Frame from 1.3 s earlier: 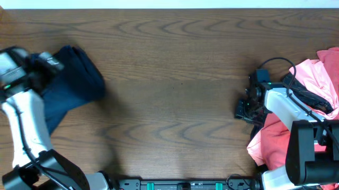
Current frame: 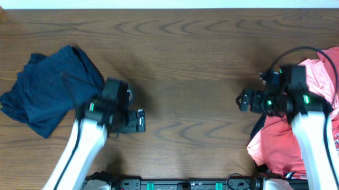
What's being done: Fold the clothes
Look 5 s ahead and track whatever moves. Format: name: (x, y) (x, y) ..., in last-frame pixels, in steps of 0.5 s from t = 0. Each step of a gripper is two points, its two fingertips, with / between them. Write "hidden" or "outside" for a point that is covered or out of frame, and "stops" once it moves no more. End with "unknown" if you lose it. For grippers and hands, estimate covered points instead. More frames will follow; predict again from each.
robot's left gripper: (117, 123)/(143, 125) (113, 118)/(140, 121) (112, 118)/(140, 121) (112, 118)/(139, 121) (112, 118)/(139, 121) (112, 118)/(139, 121) (112, 118)/(139, 121) (112, 118)/(139, 121) (104, 120)/(131, 121) (96, 112)/(123, 110) (90, 108)/(117, 105)
robot's right gripper: (238, 100)/(263, 105) (247, 109)/(275, 110) (247, 111)/(275, 112) (248, 113)/(278, 112) (241, 113)/(270, 108) (237, 110)/(265, 103) stops

